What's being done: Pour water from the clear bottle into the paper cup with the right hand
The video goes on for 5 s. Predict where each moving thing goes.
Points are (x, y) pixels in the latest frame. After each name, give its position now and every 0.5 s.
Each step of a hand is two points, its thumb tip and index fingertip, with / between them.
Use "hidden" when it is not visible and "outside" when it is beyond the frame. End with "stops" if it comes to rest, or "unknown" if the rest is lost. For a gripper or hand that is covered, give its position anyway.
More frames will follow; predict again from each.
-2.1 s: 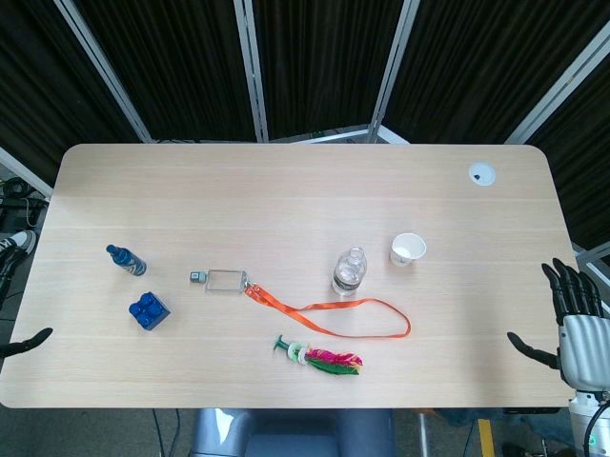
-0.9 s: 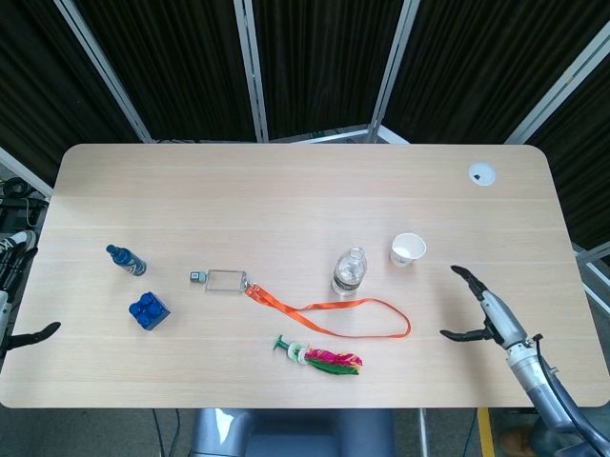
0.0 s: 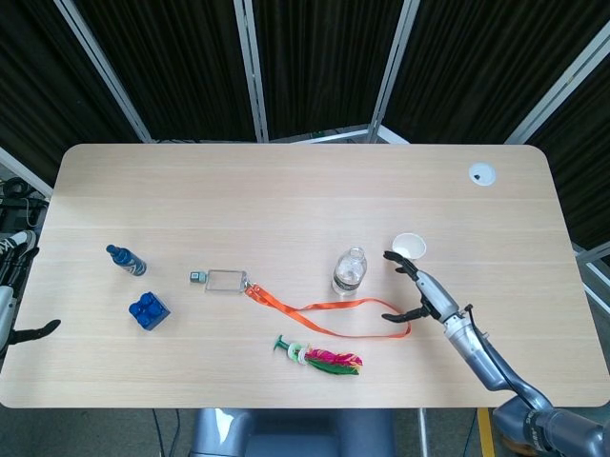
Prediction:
clear plastic bottle: (349, 272) (349, 272) (349, 272) (347, 272) (344, 271) (354, 267) (401, 252) (463, 251) (464, 250) (464, 246) (467, 245)
left robot hand: (60, 321)/(39, 248) (63, 322)/(43, 248) (63, 321)/(44, 248) (64, 321)/(46, 248) (65, 321)/(48, 248) stops
right robot hand: (382, 315)/(384, 253) (365, 305)/(368, 245) (347, 299)/(349, 239) (331, 291)/(335, 231) (324, 287)/(329, 236) (334, 273)/(335, 254) (379, 261)/(381, 240) (444, 261)/(450, 234) (452, 263)/(454, 234) (453, 261)/(454, 231) (453, 259)/(451, 229)

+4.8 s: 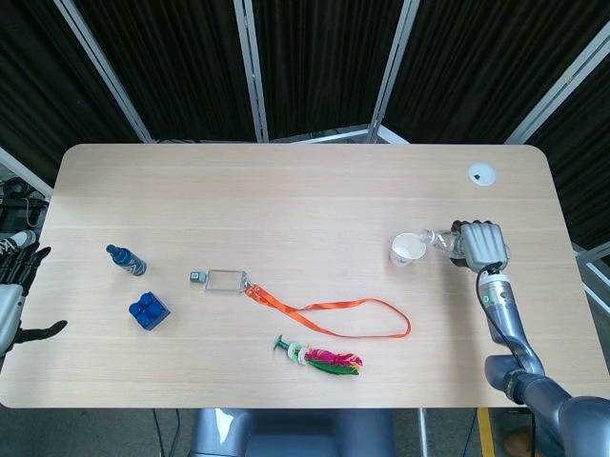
clear plastic bottle: (465, 245) (469, 245) (471, 244) (473, 243) (474, 242) (476, 241) (478, 240) (479, 239) (473, 236) (451, 237) (410, 263)
right robot hand: (452, 259)/(452, 229) (454, 259)/(451, 228) (456, 258)/(453, 226) (459, 258)/(454, 225) (462, 257)/(456, 223) (465, 256)/(459, 221) (467, 255)/(461, 220) (467, 254)/(462, 220) (457, 250)/(460, 218) (433, 249)/(440, 220) (391, 276)/(393, 256)

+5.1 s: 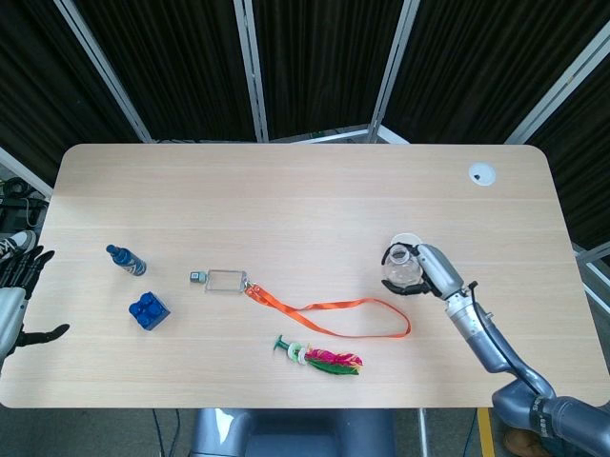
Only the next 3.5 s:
clear plastic bottle: (402, 268) (357, 275) (357, 264) (363, 269) (369, 275) (378, 281) stops
right robot hand: (383, 281)/(383, 263) (338, 286)/(337, 269) (338, 269)/(340, 254) (344, 279)/(345, 254) (351, 288)/(352, 246) (365, 293)/(367, 243) (389, 303)/(394, 241) (443, 315)/(448, 248)

